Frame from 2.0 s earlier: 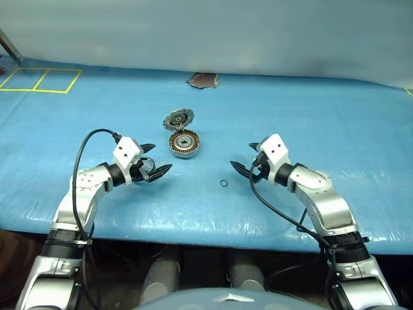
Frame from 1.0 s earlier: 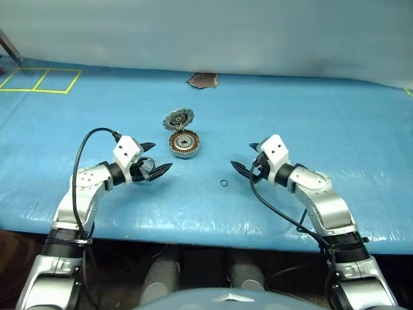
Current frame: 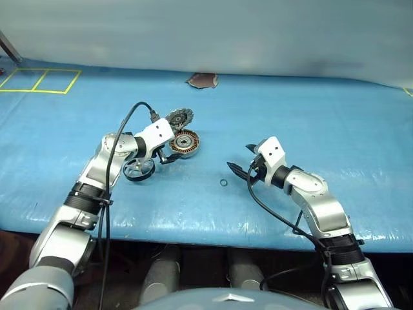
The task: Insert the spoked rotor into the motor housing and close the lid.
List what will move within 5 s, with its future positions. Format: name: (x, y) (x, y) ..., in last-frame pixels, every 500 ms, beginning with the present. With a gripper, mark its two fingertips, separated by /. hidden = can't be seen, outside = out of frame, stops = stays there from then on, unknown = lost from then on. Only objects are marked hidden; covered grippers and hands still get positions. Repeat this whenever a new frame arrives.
motor housing with copper coils: (185, 144) (185, 144) (185, 144) (185, 144) (185, 145) (190, 149) (203, 165) (197, 168) stops
round silver motor lid: (179, 119) (179, 119) (179, 119) (178, 119) (178, 121) (183, 125) (200, 138) (195, 142) (201, 143) stops
left gripper: (174, 131)/(184, 154) (185, 132)/(190, 157) (187, 135)/(191, 163) (187, 135)/(191, 162) (186, 135)/(188, 160) (190, 137)/(192, 163) (205, 152)/(200, 180) (199, 154)/(194, 182) (199, 154)/(192, 186) (199, 159)/(195, 188) (191, 168)/(194, 196)
right gripper: (245, 145)/(226, 162) (247, 148)/(228, 164) (247, 147)/(227, 163) (247, 146)/(228, 162) (249, 146)/(230, 161) (250, 149)/(231, 164) (255, 152)/(235, 166) (256, 152)/(235, 165) (255, 150)/(234, 165) (254, 152)/(233, 167) (241, 163)/(221, 178)

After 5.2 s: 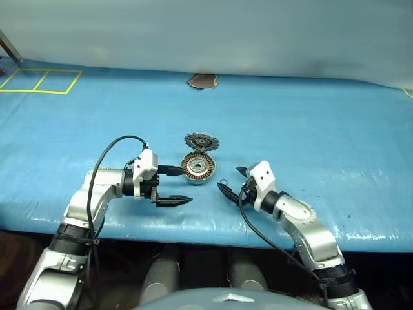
small black ring: (224, 183) (224, 183) (225, 182) (228, 177) (225, 164) (200, 165) stops
left gripper: (188, 171)/(193, 199) (182, 163)/(191, 190) (180, 162)/(189, 189) (178, 163)/(188, 189) (175, 162)/(186, 188) (170, 156)/(183, 181) (170, 156)/(182, 181) (169, 156)/(181, 181) (168, 156)/(181, 180) (166, 155)/(180, 179) (163, 153)/(177, 175)
right gripper: (236, 168)/(217, 183) (233, 171)/(217, 184) (232, 175)/(221, 184) (230, 174)/(225, 179) (228, 161)/(222, 166) (204, 160)/(200, 165) (201, 161)/(197, 166) stops

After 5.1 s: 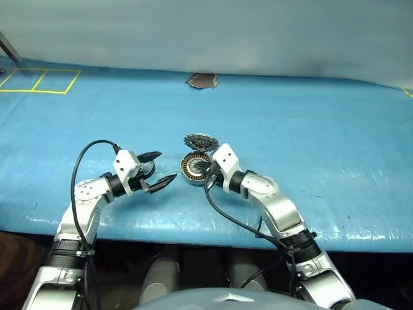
spoked rotor: (139, 169) (139, 169) (139, 169) (139, 169) (138, 170) (139, 170) (144, 167) (147, 169) stops
left gripper: (162, 152)/(177, 174) (154, 156)/(168, 176) (144, 159)/(156, 177) (134, 162)/(145, 179) (134, 164)/(150, 179) (134, 166)/(152, 179) (139, 163)/(156, 176) (142, 164)/(158, 177) (140, 164)/(157, 174) (144, 165)/(156, 172) (146, 168)/(152, 172)
right gripper: (198, 162)/(194, 165) (198, 165)/(195, 168) (199, 172)/(197, 175) (201, 180)/(199, 182) (201, 179)/(199, 182) (203, 179)/(201, 181) (216, 177)/(214, 179) stops

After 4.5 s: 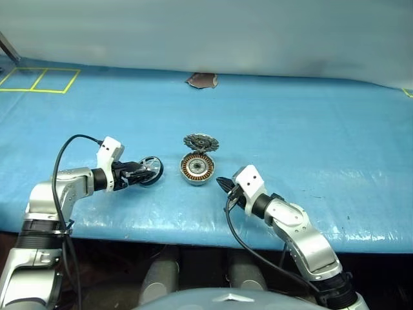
spoked rotor: (148, 170) (148, 172) (147, 170) (157, 165) (176, 161) (185, 161) (190, 162) (194, 162) (196, 161) (198, 160) (199, 164)
left gripper: (144, 165)/(156, 172) (146, 168)/(152, 172) (145, 167)/(150, 171) (154, 163)/(158, 167) (174, 159)/(177, 164) (183, 159)/(185, 164) (189, 159)/(190, 164) (193, 160)/(194, 165) (196, 158)/(196, 164) (198, 157)/(198, 162) (197, 148)/(198, 162)

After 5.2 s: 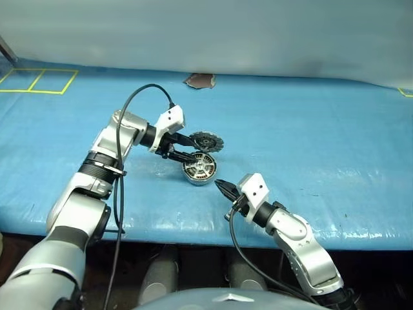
round silver motor lid: (206, 141) (205, 143) (203, 143) (201, 145) (196, 164) stops
left gripper: (197, 144)/(197, 161) (178, 159)/(183, 176) (178, 166)/(184, 182) (167, 165)/(174, 181) (163, 162)/(171, 178) stops
right gripper: (216, 180)/(214, 181) (228, 163)/(226, 165) (228, 130)/(226, 132) (198, 138)/(196, 140) (191, 166)/(189, 169) (191, 168)/(186, 173) (197, 159)/(186, 169) (203, 149)/(186, 164) (202, 152)/(186, 168) stops

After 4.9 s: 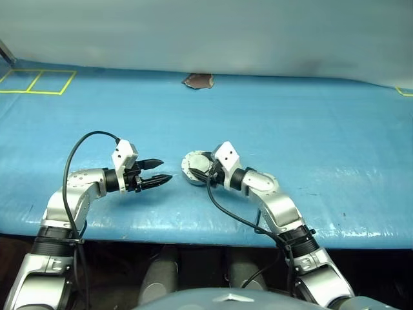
left gripper: (164, 161)/(172, 176) (163, 161)/(172, 175) (174, 157)/(179, 164) (184, 165)/(185, 167) (187, 165)/(187, 167) (187, 165)/(188, 167) (189, 165)/(190, 167) (189, 164)/(190, 167) (187, 164)/(188, 167) (185, 165)/(186, 167) (187, 154)/(188, 156)
right gripper: (201, 153)/(188, 168) (200, 153)/(187, 168) (200, 153)/(187, 169) (200, 153)/(187, 169) (201, 154)/(188, 169) (203, 155)/(185, 174) (218, 162)/(201, 170) (215, 169)/(204, 170) (207, 171)/(203, 170) (209, 169)/(205, 167) (211, 169)/(207, 166)

